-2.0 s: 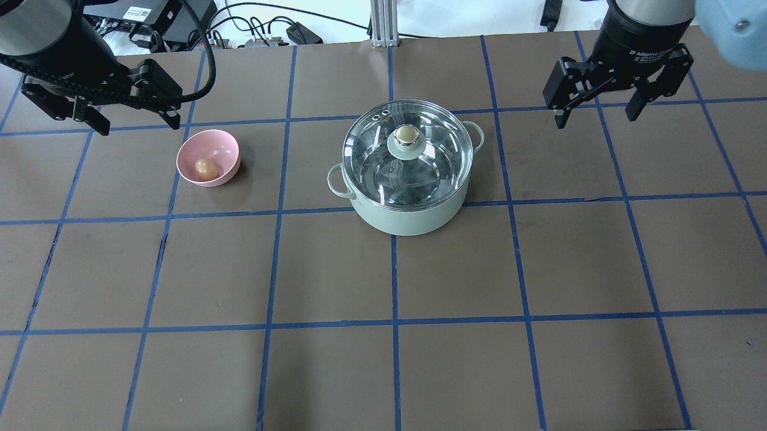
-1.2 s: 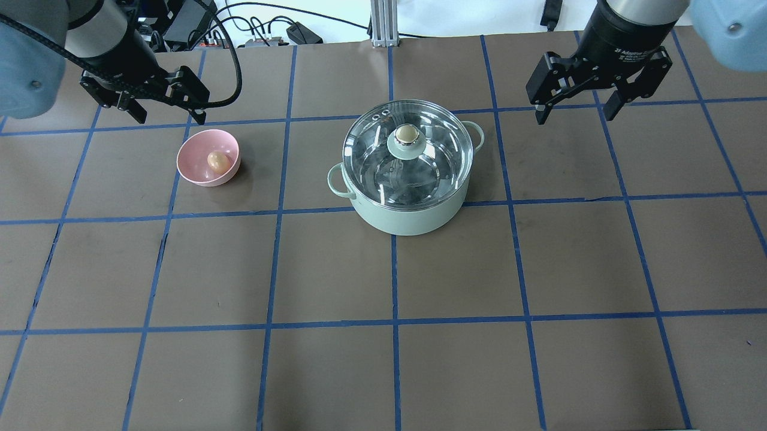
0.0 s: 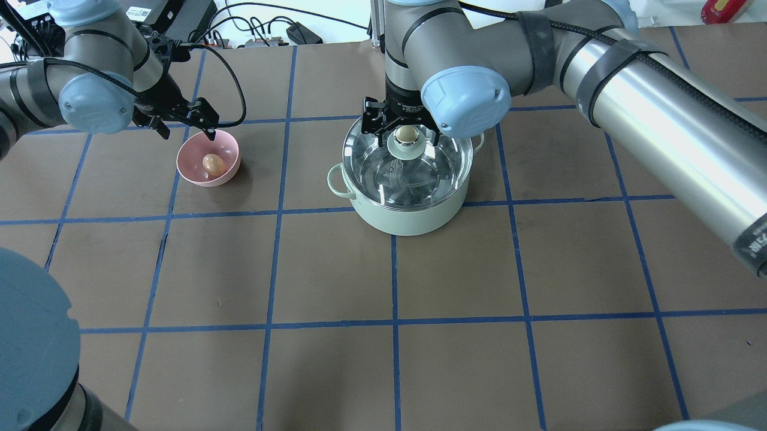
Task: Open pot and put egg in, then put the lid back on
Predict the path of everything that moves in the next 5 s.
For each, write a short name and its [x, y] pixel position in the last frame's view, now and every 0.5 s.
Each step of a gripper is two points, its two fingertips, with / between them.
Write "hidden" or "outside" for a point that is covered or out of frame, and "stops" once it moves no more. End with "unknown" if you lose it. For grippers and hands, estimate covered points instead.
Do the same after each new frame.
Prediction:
brown egg: [213, 164] [212, 165] [209, 166] [206, 167] [206, 167] [211, 165] [215, 164] [212, 160] [200, 149] [213, 129] [283, 107]
glass pot lid: [407, 154] [407, 154] [407, 154] [407, 154] [407, 154] [407, 154] [407, 154] [407, 153] [410, 149] [445, 134] [529, 117]
robot's left gripper: [170, 135]/[212, 136] [175, 132]/[216, 133] [186, 142]/[225, 138] [191, 151]/[230, 145] [196, 160]/[234, 154] [200, 166]/[234, 161] [205, 168]/[232, 164] [207, 163]/[226, 160] [192, 148]/[212, 144] [207, 127]/[229, 123] [284, 108]/[309, 103]
robot's right gripper: [386, 146]/[436, 145] [385, 150]/[432, 149] [388, 152]/[426, 151] [389, 147]/[428, 147] [391, 141]/[430, 141] [391, 142]/[430, 142] [395, 144]/[427, 144] [396, 141]/[422, 141] [398, 137]/[424, 136] [439, 114]/[468, 112] [527, 98]/[558, 94]

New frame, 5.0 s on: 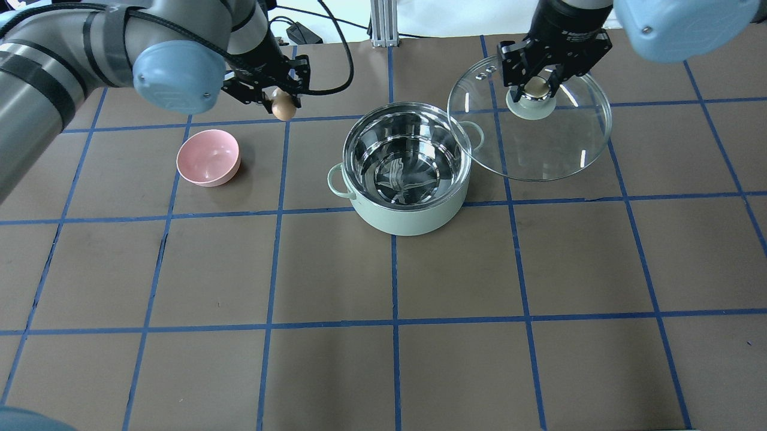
brown egg: [283, 107] [342, 118] [370, 133] [386, 150] [403, 166] [405, 171] [404, 172] stops
glass pot lid: [529, 117] [586, 111] [611, 113] [625, 117] [639, 122] [636, 123] [634, 125] [629, 126] [594, 120] [516, 119] [452, 140]
robot's left gripper: [284, 108]/[309, 103] [347, 121]/[372, 116] [383, 138]/[406, 134] [387, 153]/[409, 150] [393, 164]/[414, 162] [396, 171]/[416, 169] [392, 172]/[419, 169] [377, 153]/[424, 148] [288, 106]/[344, 95] [143, 84]/[208, 74] [119, 97]/[185, 94]
robot's right gripper: [527, 98]/[558, 94] [589, 91]/[621, 84] [627, 97]/[657, 89] [629, 103]/[659, 96] [630, 105]/[660, 97] [628, 107]/[657, 99] [625, 109]/[654, 101] [621, 110]/[650, 103] [587, 105]/[615, 97] [507, 107]/[534, 99] [440, 128]/[466, 121]

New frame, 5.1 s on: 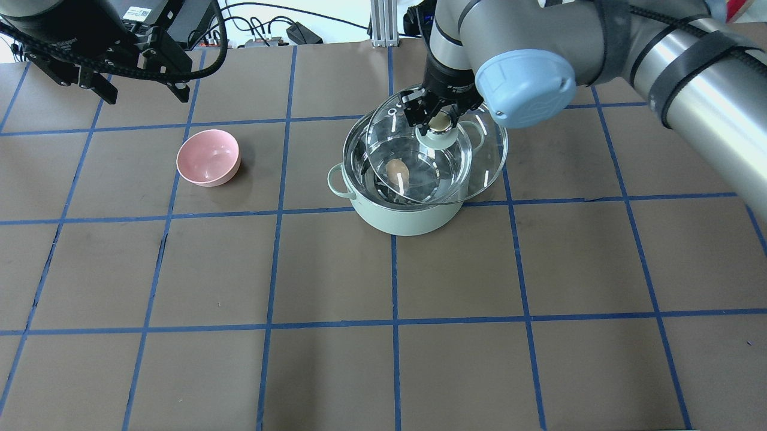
glass pot lid: [436, 145] [418, 154] [406, 158] [403, 158] [404, 158] stops
robot's left gripper: [118, 98]/[184, 96] [121, 111]/[186, 110] [124, 114]/[189, 114] stops
robot's right gripper: [427, 133]/[453, 126] [403, 147]/[429, 141] [394, 149]/[419, 143] [391, 149]/[416, 143] [393, 150]/[418, 143] [395, 150]/[420, 144] [395, 150]/[420, 144] [395, 147]/[419, 141] stops

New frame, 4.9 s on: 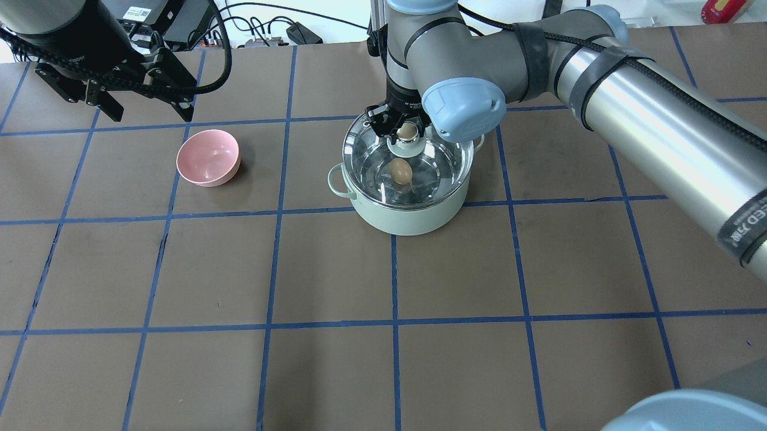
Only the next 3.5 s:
robot's right gripper: [396, 143]/[421, 137] [397, 146]/[421, 139] [396, 144]/[421, 137] [385, 138]/[432, 127] [428, 125]/[481, 116] [513, 110]/[573, 103] [558, 113]/[621, 108] [558, 121]/[621, 116]

